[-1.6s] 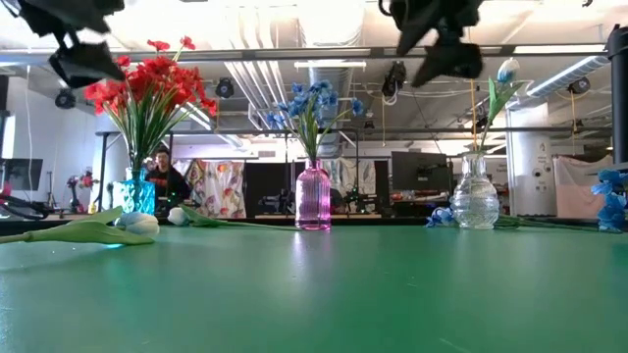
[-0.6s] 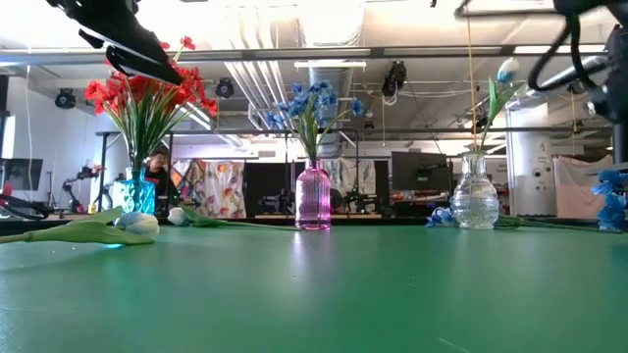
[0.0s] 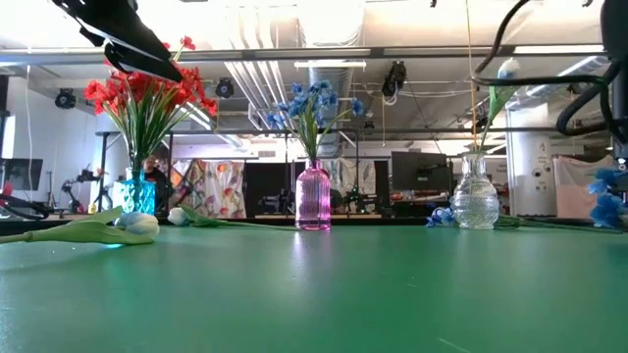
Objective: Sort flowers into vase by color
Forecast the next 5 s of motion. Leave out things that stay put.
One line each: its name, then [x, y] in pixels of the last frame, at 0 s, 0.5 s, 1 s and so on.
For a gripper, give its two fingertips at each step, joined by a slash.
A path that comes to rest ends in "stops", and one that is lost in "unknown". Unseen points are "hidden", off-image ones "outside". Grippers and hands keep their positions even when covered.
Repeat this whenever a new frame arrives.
blue flower bunch: [610, 200] [588, 199] [509, 144] [378, 46] [331, 37] [334, 61] [329, 70] stops
robot's left gripper: [179, 77]/[167, 58] [182, 86]/[169, 70] [187, 83]/[179, 72] [187, 83]/[181, 72] [189, 81]/[186, 70] [190, 80]/[190, 71] stops
robot's right gripper: outside outside [614, 166]/[615, 167] [344, 42]/[345, 44] [337, 32]/[338, 33] [327, 72]/[328, 72] [324, 81]/[324, 81] stops

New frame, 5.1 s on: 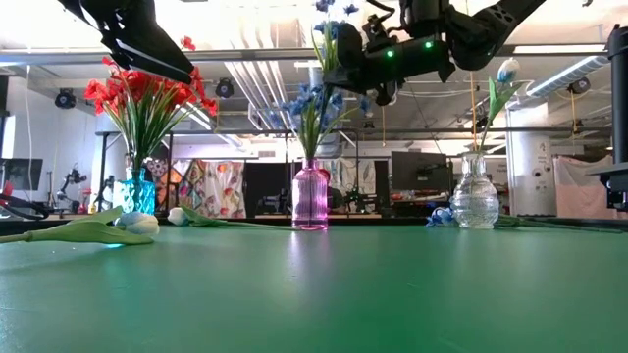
robot's left gripper: [190, 80]/[191, 70] [190, 80]/[191, 71] [190, 80]/[191, 71] [190, 82]/[190, 73] [189, 83]/[190, 75] [190, 83]/[190, 75] [213, 68]/[211, 59] [267, 71]/[273, 71] [290, 115]/[309, 119] [286, 142]/[308, 143] [295, 155]/[320, 156]

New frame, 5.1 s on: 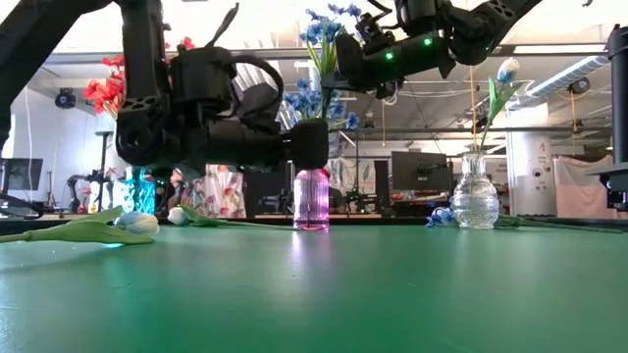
blue flower bunch: [327, 78] [327, 78] [327, 79] [327, 79] [327, 79] [327, 79] [326, 82] [323, 94] [320, 109] [316, 122] [316, 126]
robot's left gripper: [298, 151]/[324, 150] [275, 160]/[311, 160] [298, 181]/[332, 183] [297, 181]/[329, 182] [300, 182]/[331, 182] [305, 182]/[336, 183] [307, 185]/[332, 186] stops
robot's right gripper: [322, 86]/[322, 86] [322, 86]/[322, 86] [322, 86]/[322, 87] [322, 87]/[322, 87] [322, 87]/[322, 87] [322, 87]/[322, 87] [322, 87]/[322, 88] [321, 88]/[322, 88] [314, 117]/[314, 117] [312, 131]/[312, 131] [312, 131]/[312, 131]

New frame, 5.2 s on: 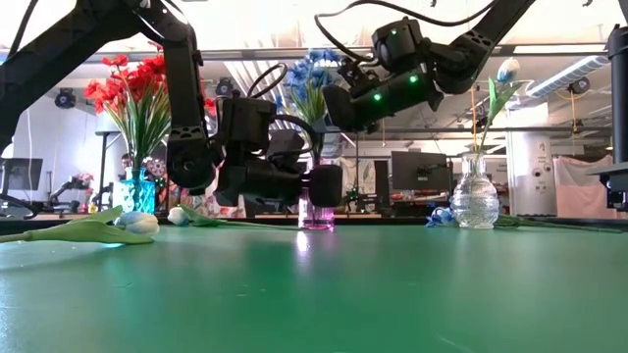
robot's left gripper: [308, 189]/[331, 190] [308, 189]/[332, 191] [305, 192]/[333, 194] [304, 191]/[337, 194] [304, 185]/[338, 188] [294, 179]/[327, 180] [286, 159]/[317, 158] [304, 169]/[325, 166] [229, 172]/[247, 158] [148, 183]/[170, 176] [89, 179]/[115, 170]
robot's right gripper: [311, 129]/[312, 130] [309, 128]/[313, 129] [307, 128]/[315, 129] [308, 122]/[317, 125] [310, 119]/[321, 123] [312, 122]/[326, 128] [329, 114]/[343, 122] [356, 102]/[369, 114] [361, 88]/[374, 102] stops

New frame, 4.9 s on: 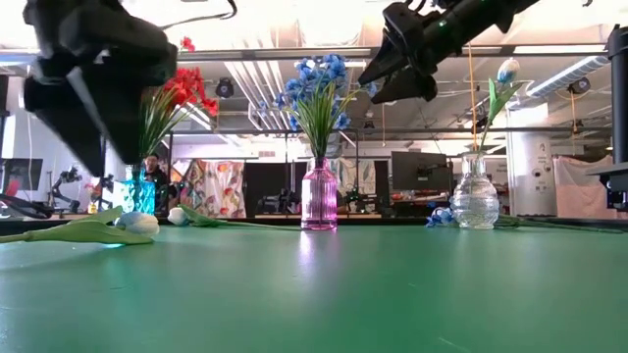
white and blue tulip: [86, 229] [86, 229] [86, 229] [122, 180] [157, 130] [214, 85] [246, 73] [264, 89] [285, 86] [315, 80] [361, 71]
robot's left gripper: [101, 174]/[129, 163] [51, 217]/[67, 226] [37, 254]/[55, 265] [24, 258]/[24, 258] [112, 157]/[112, 157] [238, 84]/[238, 84] outside outside outside outside outside
robot's right gripper: [360, 82]/[371, 100] [373, 96]/[385, 114] [375, 98]/[387, 115] [376, 95]/[387, 113] [380, 48]/[387, 74] [390, 6]/[389, 38] outside outside outside outside outside

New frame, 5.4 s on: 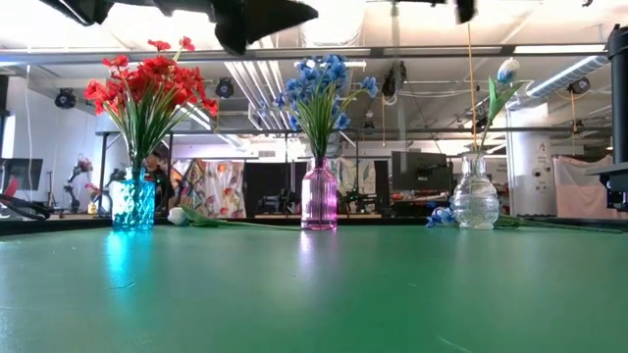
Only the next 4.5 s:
white and blue tulip: [398, 64] [441, 54] [451, 51] [459, 54] [467, 67] [464, 86] [448, 120] stops
robot's left gripper: [316, 9]/outside [265, 9]/outside [257, 43]/[246, 26] [258, 53]/[253, 40] [259, 52]/[254, 38] [258, 53]/[253, 39] [258, 53]/[253, 39] [258, 54]/[253, 41] [240, 66]/[226, 52] [217, 57]/[194, 37]
robot's right gripper: outside [437, 10]/[437, 11] [446, 18]/[446, 18] [451, 23]/[451, 23] [456, 37]/[457, 37] [447, 46]/[459, 48] [444, 51]/[462, 54] [449, 53]/[465, 58] [454, 34]/[463, 56] [574, 130]/[591, 134]

